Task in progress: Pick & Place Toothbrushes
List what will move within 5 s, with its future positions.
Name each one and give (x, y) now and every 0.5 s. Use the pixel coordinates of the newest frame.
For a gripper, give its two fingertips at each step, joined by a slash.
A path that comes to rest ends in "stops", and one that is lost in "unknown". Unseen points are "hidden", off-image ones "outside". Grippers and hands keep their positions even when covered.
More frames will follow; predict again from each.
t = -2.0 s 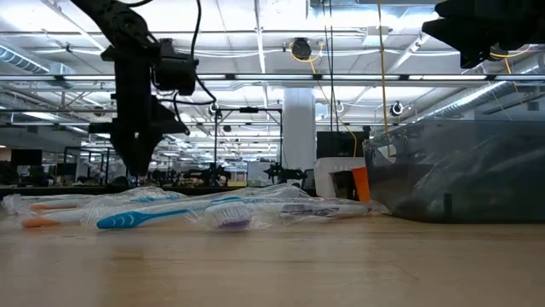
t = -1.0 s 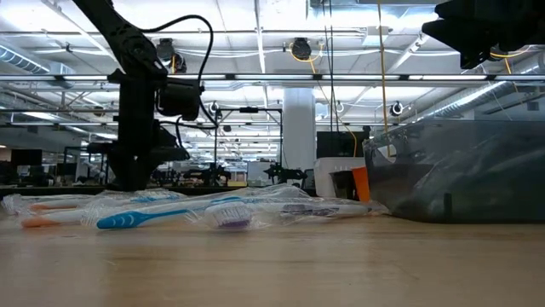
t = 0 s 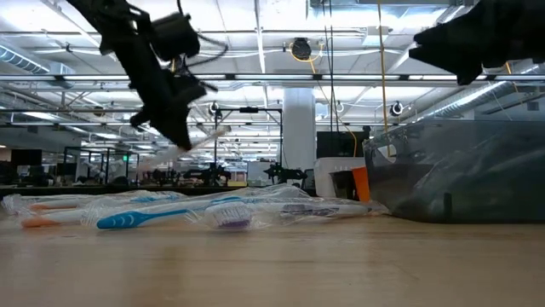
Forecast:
wrapped orange and white toothbrush: (181, 151) (230, 105) (282, 74) (335, 68) (338, 74) (340, 72) (346, 72) (361, 100) (372, 125) (373, 139) (374, 152)
robot's left gripper: (192, 151)/(192, 151) (244, 98)/(244, 98) (285, 61)/(285, 61) (339, 65)/(339, 65) (344, 69)/(344, 69) (343, 69)/(344, 69) (320, 72)/(323, 69) (315, 84)/(317, 81) (317, 80)/(320, 77) (319, 75)/(322, 72) (320, 74)/(322, 71)
robot's right gripper: (415, 41)/(411, 53) (391, 61)/(392, 71) (372, 52)/(371, 65) (350, 54)/(350, 66) (350, 34)/(349, 46) (347, 37)/(347, 38) (355, 38)/(355, 39) (365, 63)/(365, 63) (390, 91)/(390, 92) (386, 108)/(387, 108) (379, 119)/(381, 120)

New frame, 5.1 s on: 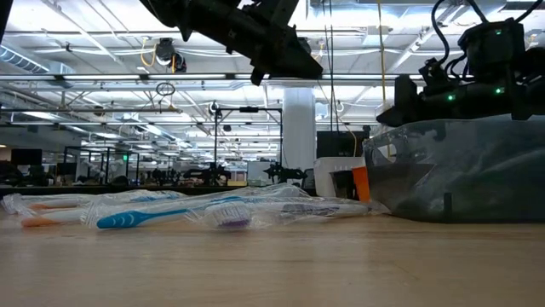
wrapped blue toothbrush: (138, 200) (138, 200) (138, 200) (138, 200) (138, 200) (138, 200) (138, 200) (138, 200) (138, 200) (125, 200) (173, 161)
robot's left gripper: (320, 74)/(322, 71) (315, 80)/(318, 78) (309, 93)/(311, 91) (260, 143)/(262, 141) (175, 169)/(178, 169) (152, 174)/(156, 175) (143, 179)/(147, 179) (144, 181)/(152, 182) (133, 191)/(149, 194) (126, 204)/(137, 207) (164, 182)/(164, 182)
robot's right gripper: (378, 118)/(381, 120) (374, 108)/(384, 113) (378, 81)/(386, 88) (379, 57)/(379, 68) (387, 44)/(383, 58) stops

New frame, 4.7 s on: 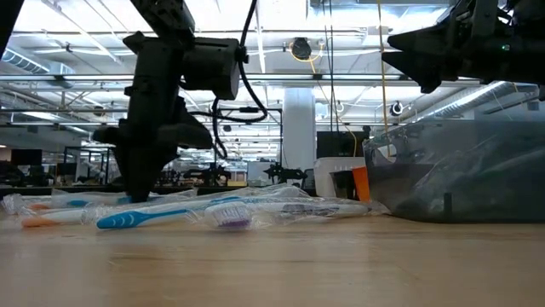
wrapped blue toothbrush: (123, 200) (206, 135) (287, 86) (368, 37) (365, 45) (363, 54) (363, 57) (363, 56) (362, 57) (363, 80) (360, 112)
robot's left gripper: (128, 204)/(129, 204) (213, 140)/(214, 140) (329, 45)/(330, 44) (370, 39)/(371, 38) (374, 49)/(374, 48) (367, 55)/(367, 55) (365, 58)/(365, 58) (365, 57)/(366, 56) (355, 63)/(361, 58) (326, 63)/(332, 59) (330, 59)/(335, 55)
robot's right gripper: (389, 42)/(383, 56) (389, 43)/(383, 57) (387, 31)/(381, 49) (376, 32)/(371, 50) (361, 35)/(358, 52) (366, 21)/(363, 38) (368, 18)/(363, 36) (349, 27)/(348, 33) (347, 34)/(347, 36) (351, 49)/(352, 50) (356, 85)/(357, 86)

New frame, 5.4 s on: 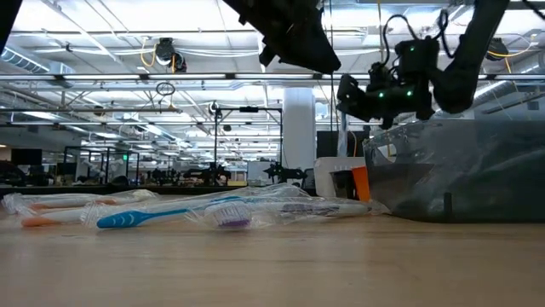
wrapped blue toothbrush: (343, 135) (341, 150) (335, 163) (334, 169) stops
wrapped orange and white toothbrush: (82, 203) (82, 203) (82, 203) (82, 203) (82, 203) (82, 203) (82, 203) (82, 203) (78, 203) (61, 204) (62, 204)
robot's left gripper: (334, 70)/(340, 66) (334, 73)/(339, 69) (333, 74)/(338, 71) (288, 114)/(293, 113) (180, 153)/(184, 155) (118, 184)/(125, 185) (99, 185)/(106, 186) (95, 186)/(101, 187) (87, 190)/(93, 191) (68, 199)/(73, 200) (60, 214)/(72, 215)
robot's right gripper: (340, 105)/(341, 106) (339, 121)/(341, 122) (332, 111)/(343, 118) (338, 90)/(348, 97) (345, 64)/(347, 76) (351, 48)/(349, 62) (351, 51)/(349, 64) stops

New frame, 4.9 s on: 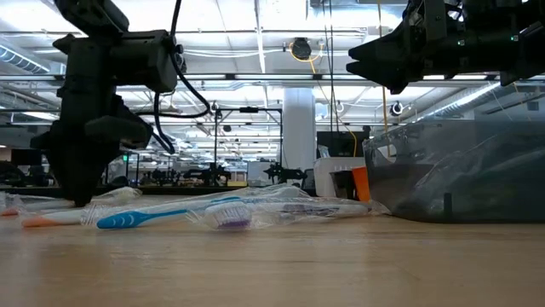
wrapped orange and white toothbrush: (61, 205) (67, 203) (144, 163) (244, 91) (293, 37) (309, 50) (310, 53) (318, 64) (341, 89) (362, 123) (361, 141)
robot's left gripper: (68, 210)/(75, 211) (69, 210)/(71, 211) (155, 167)/(155, 167) (270, 83)/(270, 82) (297, 38)/(298, 38) (316, 53)/(316, 52) (314, 59)/(315, 59) (307, 66)/(313, 61) (304, 73)/(312, 67) stops
robot's right gripper: (351, 55)/(349, 68) (351, 56)/(349, 68) (351, 56)/(349, 69) (352, 43)/(349, 60) (335, 23)/(335, 42) (319, 28)/(322, 45) (321, 34)/(321, 35) (324, 33)/(324, 33) (345, 60)/(345, 60) (374, 97)/(374, 97) (367, 114)/(367, 114)

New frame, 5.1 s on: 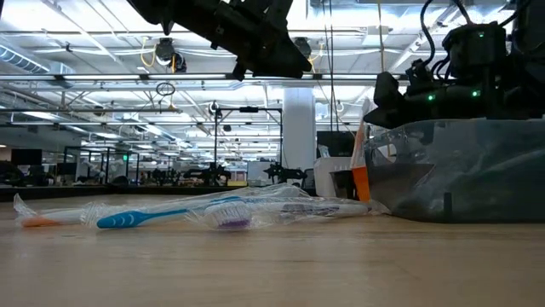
wrapped orange and white toothbrush: (359, 143) (361, 150) (363, 157) (309, 175) (302, 177) (302, 177) (299, 174) (294, 170) (316, 108) (332, 65) (335, 56)
robot's left gripper: (304, 74)/(312, 68) (304, 74)/(312, 68) (303, 76)/(311, 71) (288, 109)/(294, 109) (282, 167)/(287, 170) (279, 175)/(283, 178) (279, 192)/(283, 196) (278, 181)/(278, 181) (315, 102)/(315, 102) (323, 82)/(323, 81) (327, 71)/(327, 71)
robot's right gripper: (366, 118)/(366, 118) (360, 115)/(362, 116) (373, 119)/(383, 123) (370, 81)/(375, 87) (373, 71)/(376, 78) (373, 71)/(376, 77) (373, 69)/(376, 76) (373, 71)/(376, 78) (358, 66)/(360, 74) (342, 58)/(345, 66) (341, 43)/(343, 53)

